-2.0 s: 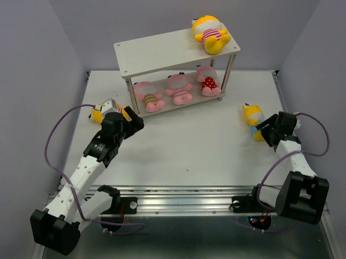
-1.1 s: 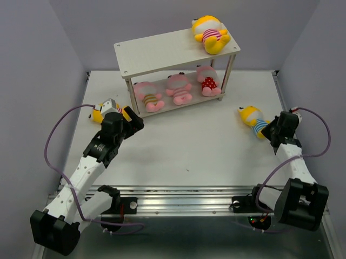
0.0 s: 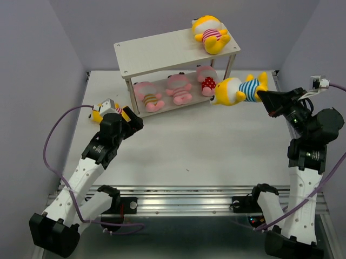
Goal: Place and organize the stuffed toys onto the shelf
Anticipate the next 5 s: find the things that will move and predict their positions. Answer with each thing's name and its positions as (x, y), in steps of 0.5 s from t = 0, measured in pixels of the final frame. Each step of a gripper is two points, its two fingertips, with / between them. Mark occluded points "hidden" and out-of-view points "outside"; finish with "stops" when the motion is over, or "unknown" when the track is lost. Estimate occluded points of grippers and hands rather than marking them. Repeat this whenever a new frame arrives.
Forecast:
yellow plush with blue stripes: (238, 90) (220, 70) (177, 42) (159, 37) (163, 41) (164, 43) (164, 43) (165, 43) (165, 43) (167, 42) (170, 40)
robot's left gripper: (126, 128)/(141, 119) (126, 128)/(141, 119) (125, 128)/(140, 119) (123, 128)/(139, 119) (123, 128)/(138, 119) (122, 120)/(137, 111) (124, 75)/(140, 65) (145, 60)/(161, 51) (144, 56)/(159, 47) (148, 47)/(160, 39) (152, 40)/(162, 36)
robot's right gripper: (260, 89)/(260, 89) (234, 65)/(234, 65) (192, 30)/(192, 30) (170, 28)/(170, 28) (178, 48)/(178, 48) (180, 53)/(180, 53) (168, 54)/(185, 55) (182, 65)/(205, 65) (204, 88)/(225, 91) (209, 93)/(230, 97) (211, 97)/(232, 100)

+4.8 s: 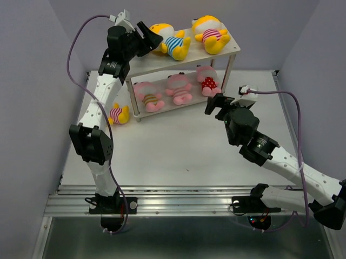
yellow plush with blue stripes: (169, 41) (171, 39) (175, 39) stops
robot's left gripper: (150, 43)/(161, 37) (155, 38)/(164, 35) (160, 36)/(168, 33) (158, 34)/(168, 31) (154, 33)/(165, 30) (154, 34)/(164, 31) (154, 29)/(164, 26) (139, 21)/(153, 18) (105, 99)/(119, 86) (104, 139)/(113, 124) (106, 130)/(112, 116)
robot's right gripper: (209, 96)/(231, 99) (213, 97)/(234, 101) (214, 98)/(235, 102) (217, 98)/(238, 103) (217, 100)/(238, 104) (213, 101)/(234, 105) (211, 102)/(231, 106) (212, 104)/(232, 107) (229, 110)/(248, 116) (217, 122)/(237, 126) (210, 125)/(229, 127)

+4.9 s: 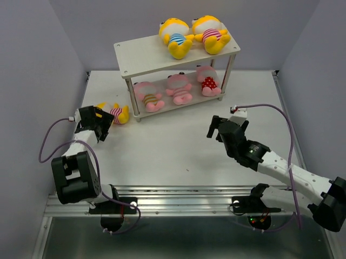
yellow plush with pink stripes: (110, 114) (110, 113) (110, 113) (93, 93) (98, 46) (122, 32) (134, 38) (134, 42) (134, 44) stops
robot's left gripper: (107, 132)/(113, 117) (109, 127)/(113, 115) (112, 116)/(112, 116) (100, 102)/(100, 102) (83, 45)/(83, 45) (117, 41)/(117, 41) (127, 41)/(127, 41) (129, 49)/(129, 49) (130, 54)/(130, 53) stops

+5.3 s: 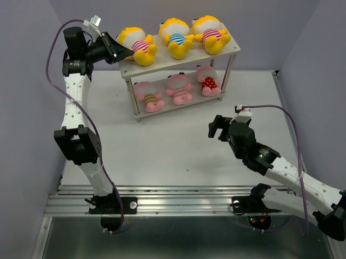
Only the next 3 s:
robot's left gripper: (133, 52)/(133, 52) (128, 50)/(128, 50) (126, 52)/(129, 49) (122, 53)/(129, 45) (102, 46)/(115, 38) (71, 119)/(82, 101) (76, 128)/(87, 110)
robot's right gripper: (210, 123)/(229, 124) (209, 123)/(228, 124) (208, 122)/(227, 123) (208, 123)/(227, 123) (213, 120)/(231, 122) (225, 121)/(245, 127) (228, 123)/(247, 131)

